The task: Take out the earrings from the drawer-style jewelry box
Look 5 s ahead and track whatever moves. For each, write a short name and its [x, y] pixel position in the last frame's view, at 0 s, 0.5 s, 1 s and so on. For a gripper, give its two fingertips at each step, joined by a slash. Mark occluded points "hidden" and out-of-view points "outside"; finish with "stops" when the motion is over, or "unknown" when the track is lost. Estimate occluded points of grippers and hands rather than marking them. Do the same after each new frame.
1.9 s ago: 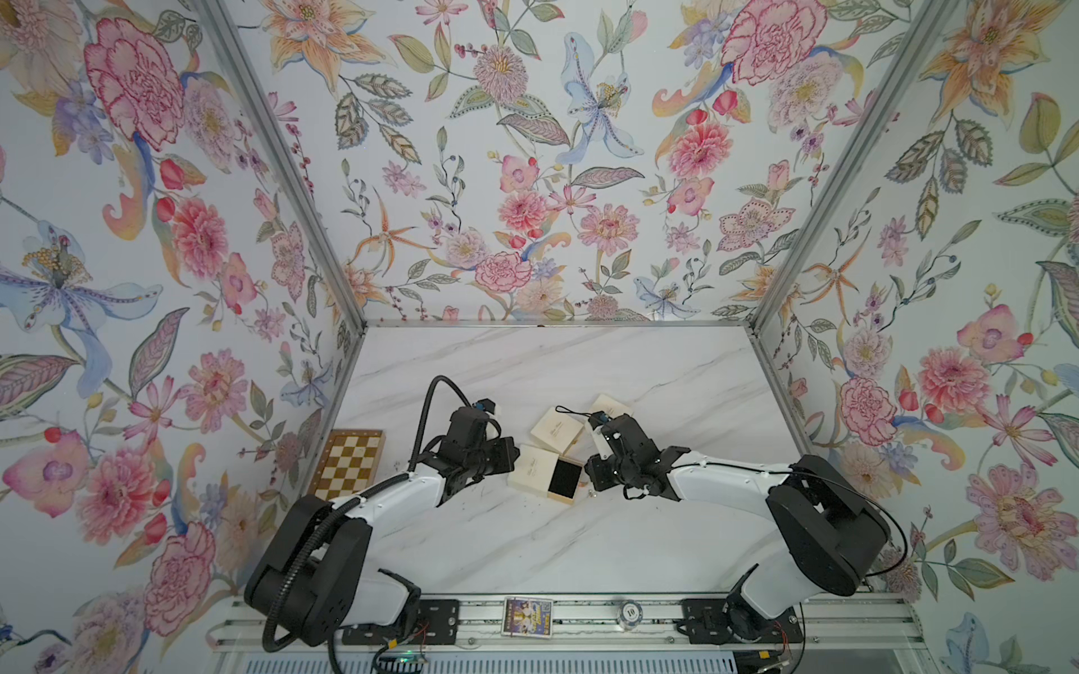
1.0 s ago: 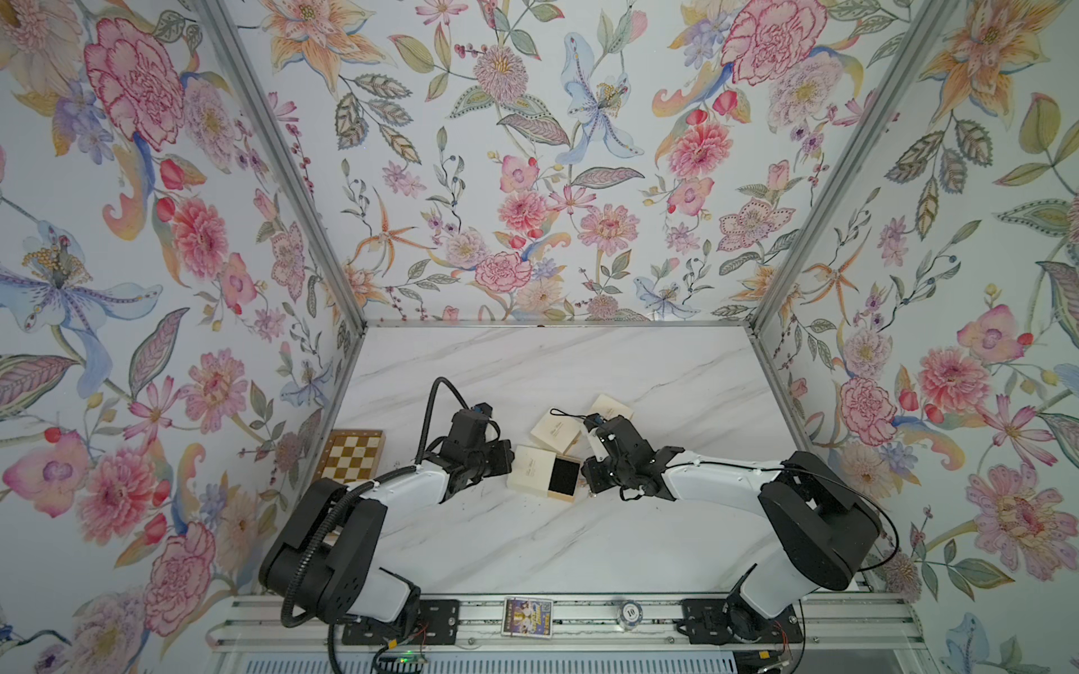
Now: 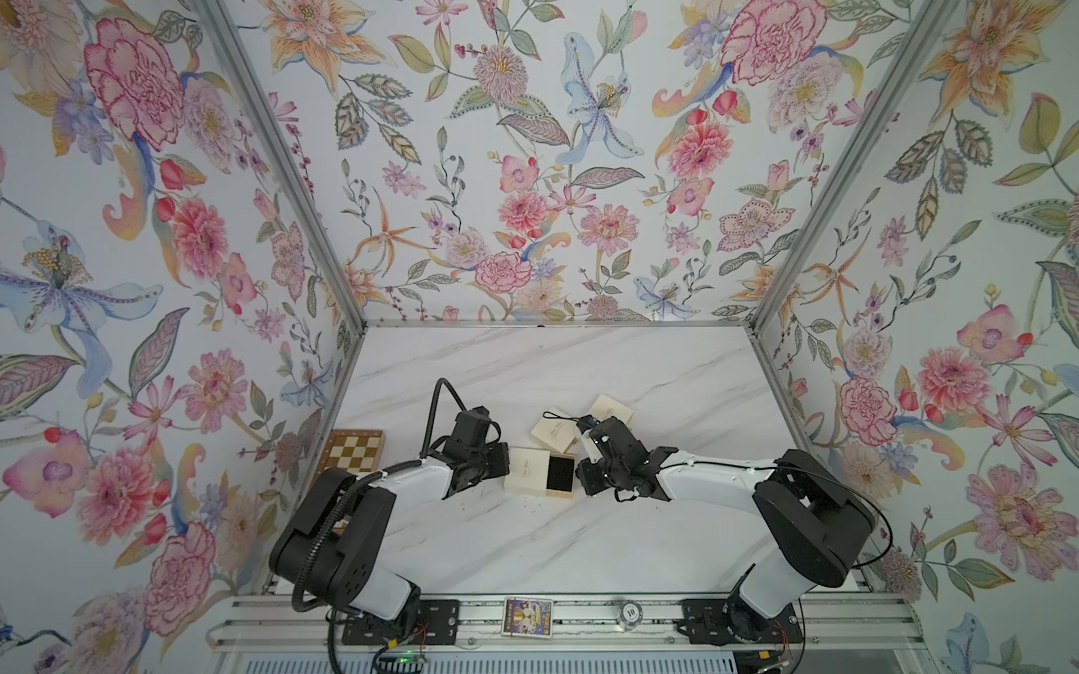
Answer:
robot's left gripper: [506, 460]/[506, 460] [506, 462]/[506, 462] [504, 464]/[505, 464] [505, 465]/[505, 465] [505, 466]/[506, 465] [499, 468]/[500, 468] [504, 418]/[504, 418] [536, 395]/[537, 395] [549, 384]/[549, 384] [543, 404]/[543, 404] [540, 403]/[540, 403]
robot's right gripper: [576, 474]/[581, 472] [568, 474]/[572, 472] [563, 476]/[567, 474] [555, 478]/[559, 476] [548, 479]/[552, 477] [544, 478]/[549, 476] [570, 452]/[577, 450] [593, 428]/[601, 428] [585, 409]/[593, 410] [567, 403]/[574, 403] [558, 411]/[565, 411]

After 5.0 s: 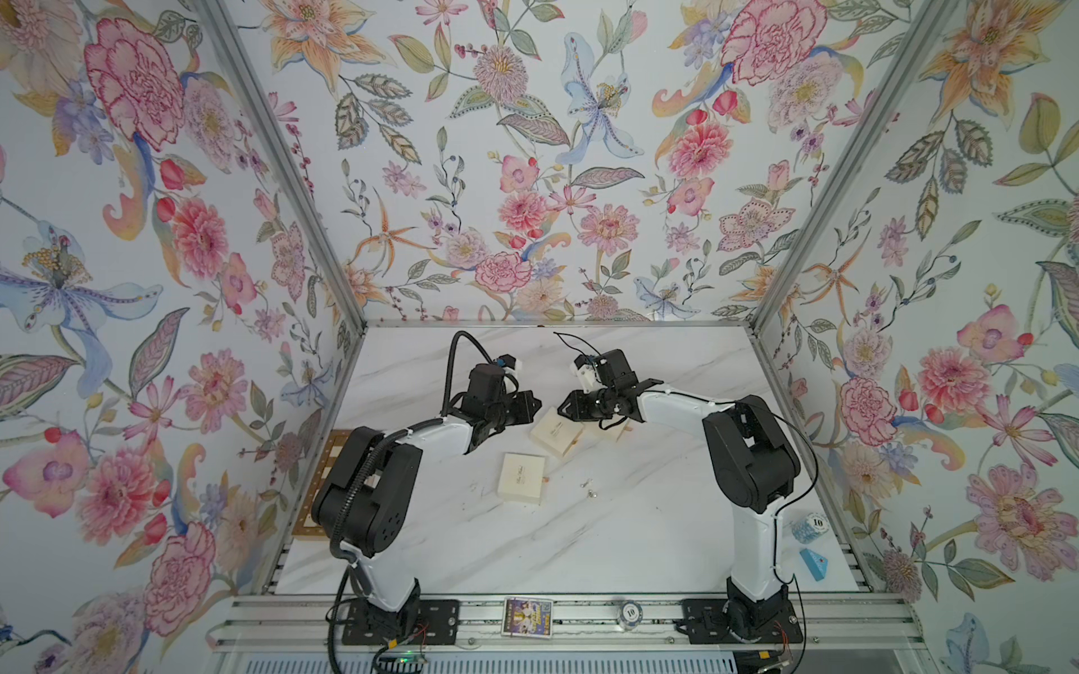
cream drawer-style jewelry box: [556, 430] [543, 448] [541, 453] stops
robot's left gripper: [540, 403]/[540, 403] [536, 414]/[536, 414] [530, 422]/[531, 422] [535, 421]/[536, 421] [546, 427]/[546, 427] [546, 437]/[546, 437] [541, 446]/[542, 446] stops
robot's right gripper: [558, 411]/[565, 411] [542, 425]/[549, 425] [538, 430]/[545, 429] [550, 426]/[559, 426] [561, 444]/[569, 444] [560, 461]/[568, 462] stops

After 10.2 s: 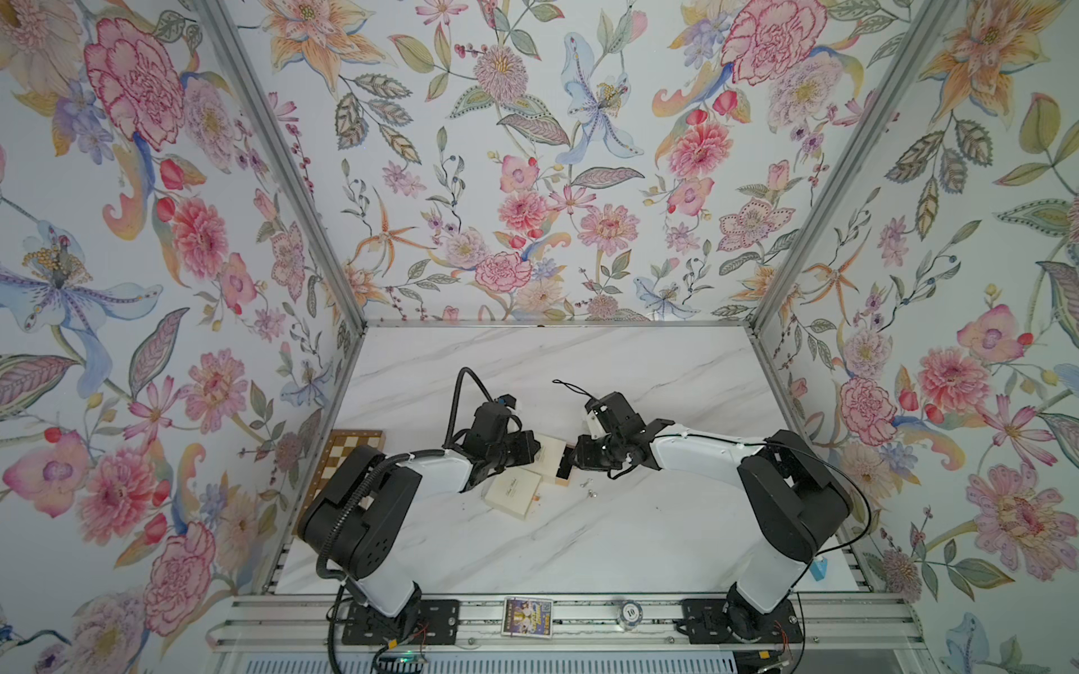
robot's right gripper: [570, 460]/[577, 461] [574, 460]/[581, 461] [578, 459]/[584, 460] [588, 459]/[594, 461] [584, 457]/[589, 459] [582, 462]/[586, 463] [582, 460]/[584, 461] [587, 464]/[588, 465] [591, 466]/[592, 466] [586, 452]/[595, 452] [571, 454]/[577, 452]

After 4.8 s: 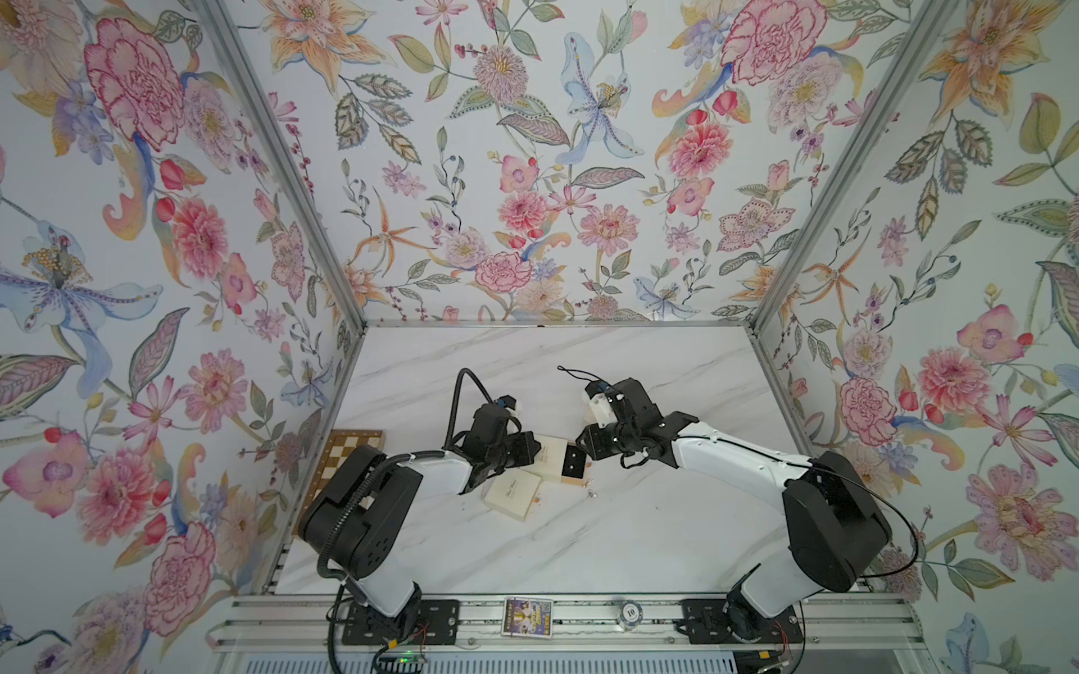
robot's right gripper: [577, 443]/[584, 441] [572, 464]/[578, 460] [571, 467]/[576, 463] [568, 465]/[573, 461] [568, 470]/[573, 465] [568, 470]/[573, 466] [568, 468]/[571, 466] [570, 468]/[573, 466] [572, 466]/[575, 464] [578, 463]/[580, 461] [604, 462]/[607, 461]

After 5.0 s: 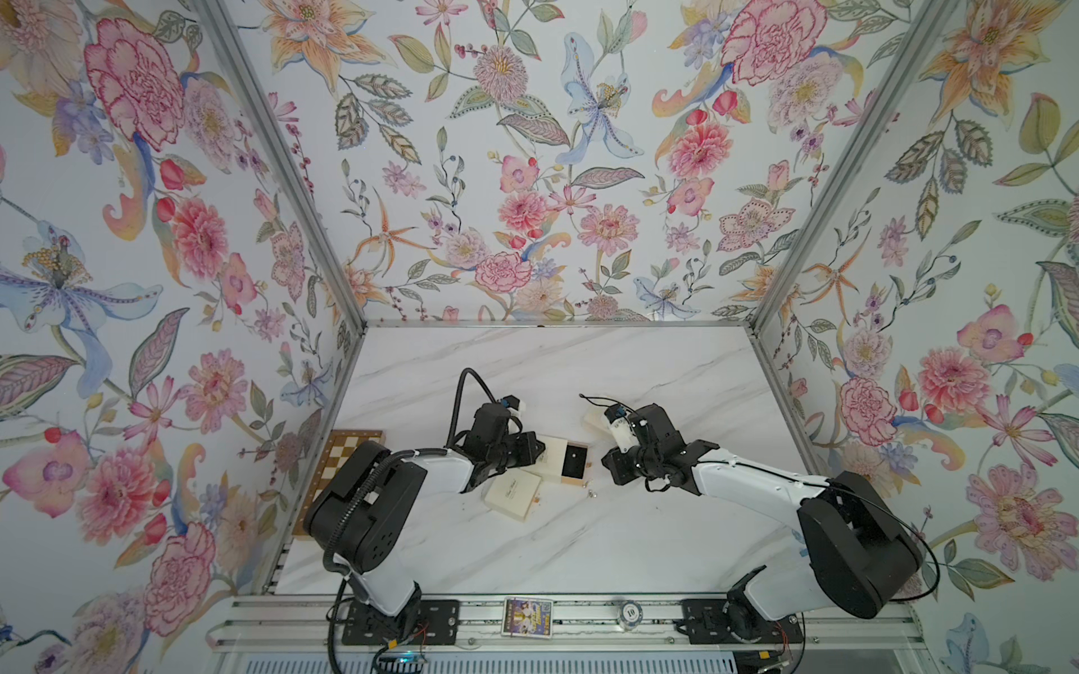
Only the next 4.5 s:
robot's right gripper: [603, 462]/[605, 461] [598, 467]/[602, 466] [593, 469]/[598, 467] [591, 450]/[597, 446] [581, 452]/[586, 446] [575, 459]/[579, 453] stops

